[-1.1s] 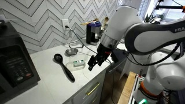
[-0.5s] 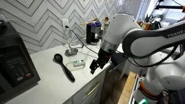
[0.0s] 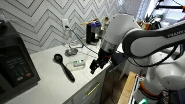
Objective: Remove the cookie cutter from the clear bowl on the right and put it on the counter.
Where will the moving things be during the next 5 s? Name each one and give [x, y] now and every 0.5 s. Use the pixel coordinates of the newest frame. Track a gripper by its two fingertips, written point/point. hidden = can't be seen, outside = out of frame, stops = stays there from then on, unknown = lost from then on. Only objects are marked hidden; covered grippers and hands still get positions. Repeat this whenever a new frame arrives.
gripper: [100, 68]/[92, 73] [100, 61]/[91, 65] [117, 42]/[108, 43] [123, 41]/[115, 40] [125, 38]/[118, 37] [119, 34]/[113, 33] [116, 37]/[109, 36] [115, 37]/[109, 36] [112, 42]/[106, 43] [110, 44]/[105, 46] [107, 45]/[104, 47]

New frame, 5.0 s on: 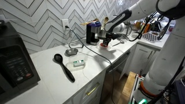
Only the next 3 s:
red cookie cutter: [104, 45] [105, 45] [105, 39] [102, 40] [99, 42] [97, 45] [96, 49]
gripper: [107, 45]/[104, 47] [106, 46]/[104, 47] [105, 41]/[104, 42] [108, 40]/[107, 40] [100, 43]/[100, 43] [98, 46]/[97, 47] [98, 46]/[96, 48]

